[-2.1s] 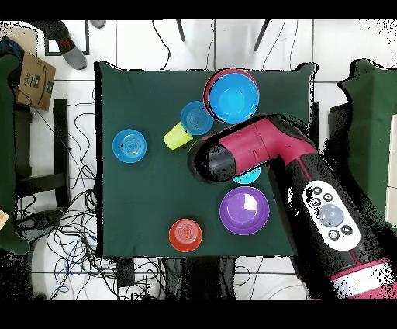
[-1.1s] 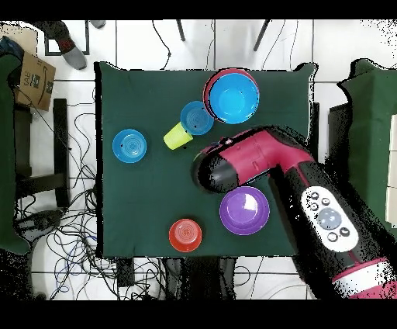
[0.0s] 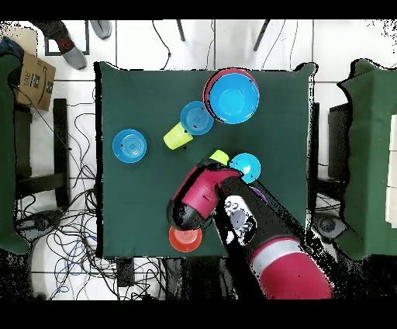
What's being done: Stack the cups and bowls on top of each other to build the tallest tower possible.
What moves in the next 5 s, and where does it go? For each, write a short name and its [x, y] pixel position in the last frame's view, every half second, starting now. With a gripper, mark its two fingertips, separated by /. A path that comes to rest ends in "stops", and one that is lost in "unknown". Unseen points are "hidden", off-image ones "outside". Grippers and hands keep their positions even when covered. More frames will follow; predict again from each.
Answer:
gripper: [208, 189]/[212, 179] [216, 195]/[219, 185] [222, 195]/[226, 186] [229, 192]/[234, 184] [228, 190]/[235, 183] [217, 189]/[226, 182] [206, 189]/[213, 182] [195, 184]/[201, 176] [199, 178]/[203, 169] [215, 179]/[221, 172] [224, 181]/[230, 175]

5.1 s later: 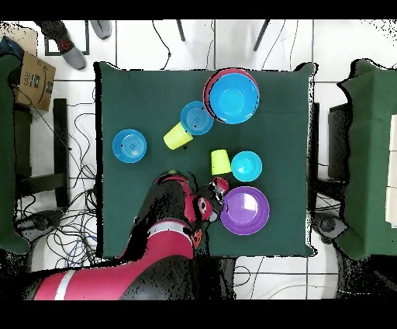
lime green cup: [221, 163] [215, 162] [215, 162] [215, 158] [215, 157] [214, 158] [214, 158] [212, 157] [212, 159] [213, 162] [216, 167]
gripper: [224, 181]/[230, 175] [222, 178]/[227, 171] [220, 173]/[224, 166] [216, 161]/[218, 152] [219, 154]/[222, 147] [213, 157]/[217, 149] [205, 158]/[209, 150] [201, 158]/[205, 150] [198, 159]/[202, 151] [200, 162]/[205, 155] [214, 169]/[222, 163]

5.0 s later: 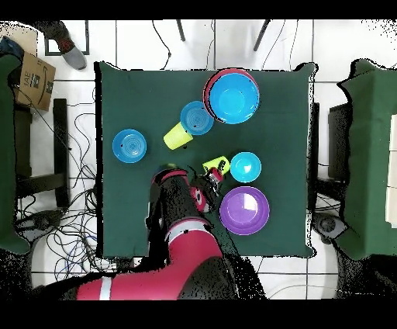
lime green cup: [216, 167] [223, 169] [222, 168] [219, 165] [220, 159] [216, 154] [215, 154] [215, 155] [212, 155] [201, 155] [190, 156]
gripper: [214, 169]/[222, 163] [227, 176]/[235, 170] [229, 173]/[236, 167] [226, 165]/[231, 158] [224, 155]/[230, 147] [222, 154]/[228, 146] [218, 154]/[224, 146] [216, 155]/[226, 151] [213, 157]/[223, 152] [197, 154]/[207, 149] [185, 154]/[195, 150]

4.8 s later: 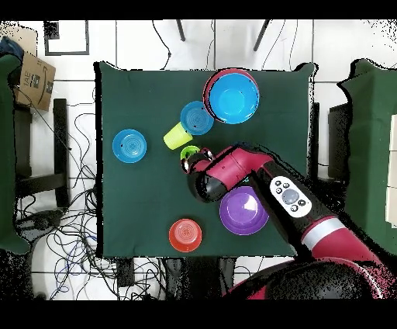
lime green cup: [191, 156] [187, 156] [184, 157] [180, 159] [178, 160] [177, 160] stops
gripper: [187, 153]/[197, 148] [184, 154]/[194, 149] [180, 154]/[190, 149] [176, 155]/[186, 151] [173, 157]/[184, 153] [172, 157]/[182, 153] [173, 156]/[183, 152] [176, 162]/[187, 158] [177, 167]/[187, 162] stops

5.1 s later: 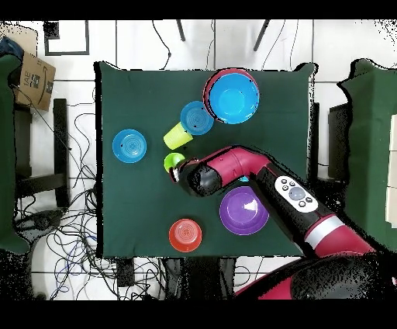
lime green cup: [175, 163] [172, 167] [170, 170] [171, 173] [171, 173] [172, 173] [171, 172] [169, 172] [165, 172] [161, 168] [159, 165]
gripper: [174, 168]/[184, 163] [171, 172]/[181, 167] [170, 174]/[180, 169] [172, 178]/[182, 173] [174, 177]/[184, 173] [174, 175]/[184, 171] [171, 172]/[182, 169] [167, 170]/[178, 167] [167, 168]/[171, 167] [166, 164]/[166, 164] [166, 163]/[166, 163]

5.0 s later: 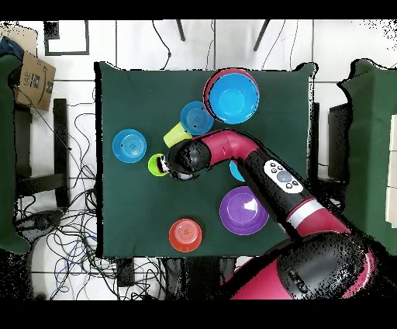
lime green cup: [159, 165] [165, 171] [172, 167] [182, 156] [206, 135] [233, 120] [247, 106] [248, 105] [241, 109] [236, 110] [241, 105]
gripper: [166, 163]/[166, 163] [174, 169]/[174, 169] [182, 171]/[182, 171] [192, 153]/[192, 153] [217, 134]/[217, 134] [244, 118]/[244, 118] [259, 102]/[259, 102] [257, 101]/[257, 101] [248, 109]/[248, 109] [243, 108]/[243, 108] [247, 103]/[247, 103]

